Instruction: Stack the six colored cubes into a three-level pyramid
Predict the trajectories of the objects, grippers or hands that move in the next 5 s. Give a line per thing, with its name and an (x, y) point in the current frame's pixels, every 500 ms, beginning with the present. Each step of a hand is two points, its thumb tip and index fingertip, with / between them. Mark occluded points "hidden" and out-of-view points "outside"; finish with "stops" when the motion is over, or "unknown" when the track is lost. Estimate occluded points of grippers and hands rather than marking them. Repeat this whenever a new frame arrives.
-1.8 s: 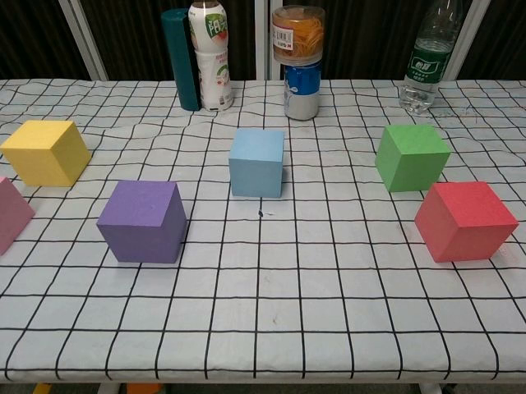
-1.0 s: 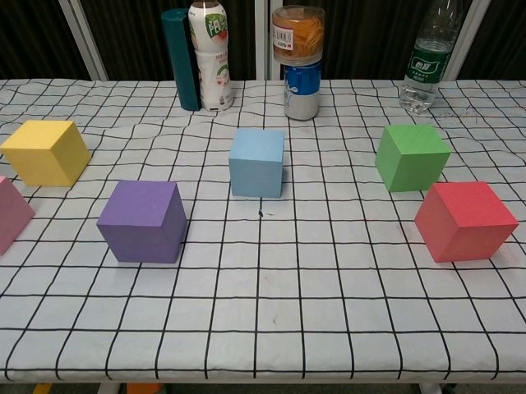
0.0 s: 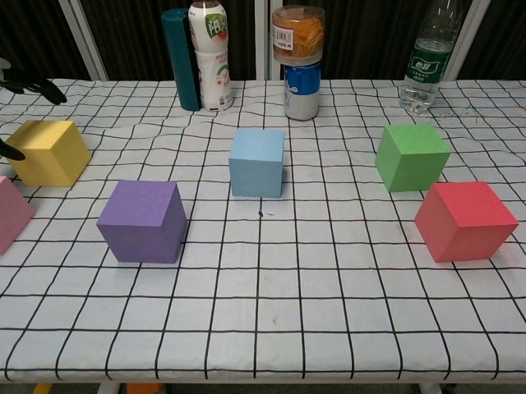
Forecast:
yellow cube: (46, 153) (53, 150) (130, 141) (176, 149) (192, 160) (196, 162) (198, 161) (203, 160) (207, 161) stops
left robot hand: (23, 158)/(59, 103) (37, 164)/(49, 121) (115, 155)/(124, 113) (163, 163)/(170, 119) (179, 177)/(200, 127) (178, 180)/(214, 130) (178, 178)/(211, 132) (189, 175)/(208, 129) (195, 175)/(212, 130) (198, 177)/(215, 130) (198, 181)/(231, 129)

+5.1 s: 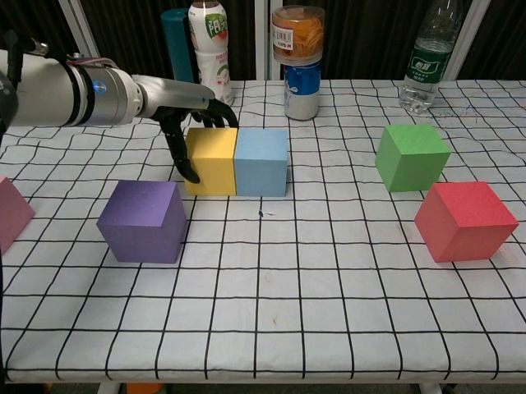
pink cube: (2, 215) (2, 215) (2, 215) (2, 215) (2, 215) (2, 215) (2, 215) (2, 215) (7, 205) (69, 139) (125, 157)
left robot hand: (198, 182)/(236, 128) (197, 185)/(239, 128) (199, 184)/(242, 129) (200, 184)/(244, 129) (168, 139)/(209, 82) (71, 120)/(94, 85) (3, 114)/(14, 96) outside outside (58, 158)/(67, 103) (118, 172)/(123, 127)

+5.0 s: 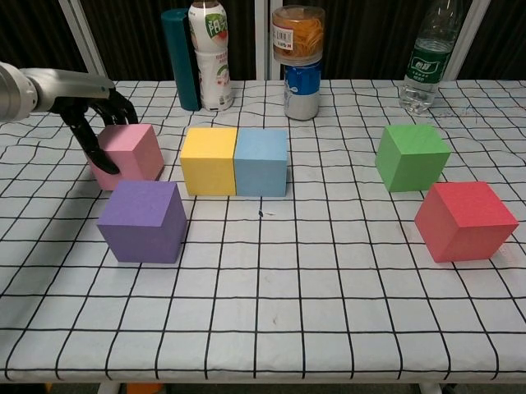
pink cube: (125, 157) (129, 160) (129, 160) (142, 154) (153, 157) (157, 161) (161, 161) (164, 159) stops
left robot hand: (118, 172)/(123, 127) (114, 176)/(155, 119) (117, 174)/(146, 128) (133, 167)/(150, 124) (146, 170)/(160, 127) (152, 174)/(165, 130) (156, 174)/(168, 130) (159, 173)/(171, 129) (162, 174)/(174, 130) (158, 177)/(192, 128) (145, 170)/(187, 115)

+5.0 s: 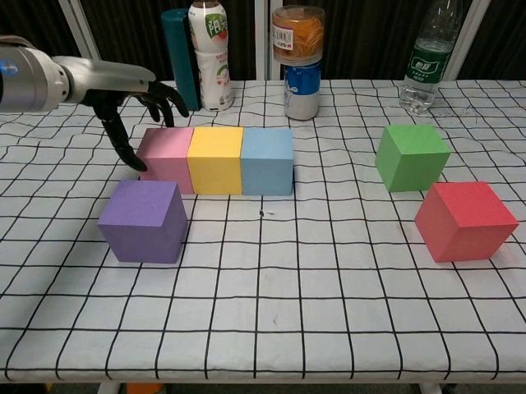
purple cube: (143, 221) (143, 221) (143, 221) (143, 221) (143, 220) (144, 203) (159, 139) (166, 108) (172, 111) (181, 115) (183, 120)
left robot hand: (145, 170)/(187, 115) (89, 150)/(126, 101) (82, 223)/(145, 158) (97, 239)/(158, 173) (112, 247)/(171, 183) (122, 224)/(160, 165) (143, 154)/(169, 101) (154, 118)/(174, 68) (159, 121)/(183, 72) (168, 125)/(192, 76) (171, 130)/(196, 80)

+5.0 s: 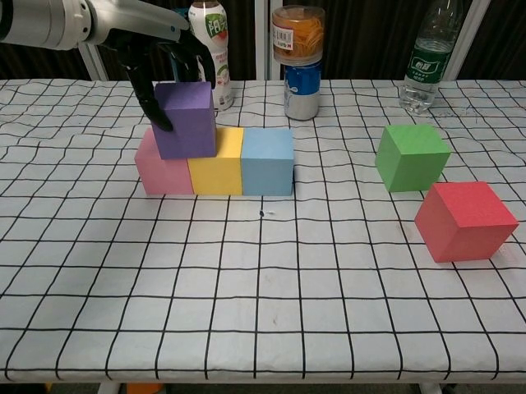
left robot hand: (171, 130)/(196, 80) (167, 128)/(196, 80) (166, 126)/(196, 79) (170, 125)/(197, 78) (172, 123)/(198, 76) (173, 126)/(199, 79) (172, 130)/(203, 80) (169, 130)/(218, 76) (122, 100)/(164, 42) outside outside

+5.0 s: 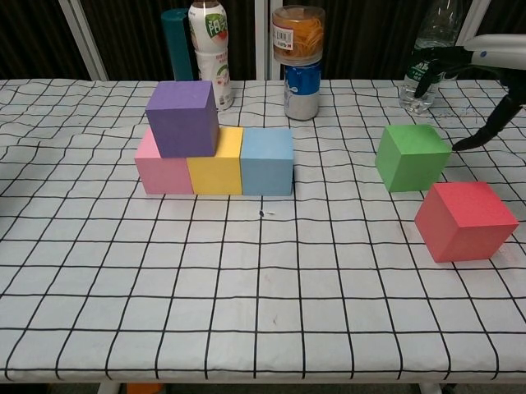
green cube: (412, 158) (409, 156) (378, 114) (316, 95) (253, 108) (248, 114) (250, 118) (249, 117) (245, 118) (241, 119) (236, 119)
right robot hand: (454, 148)/(417, 96) (428, 161)/(409, 122) (399, 118)/(383, 77) (333, 96)/(322, 58) (261, 110)/(261, 71) (256, 115)/(256, 77) (257, 122)/(257, 82) (260, 120)/(260, 81) (257, 121)/(258, 82) (252, 122)/(253, 82) (248, 123)/(249, 83)

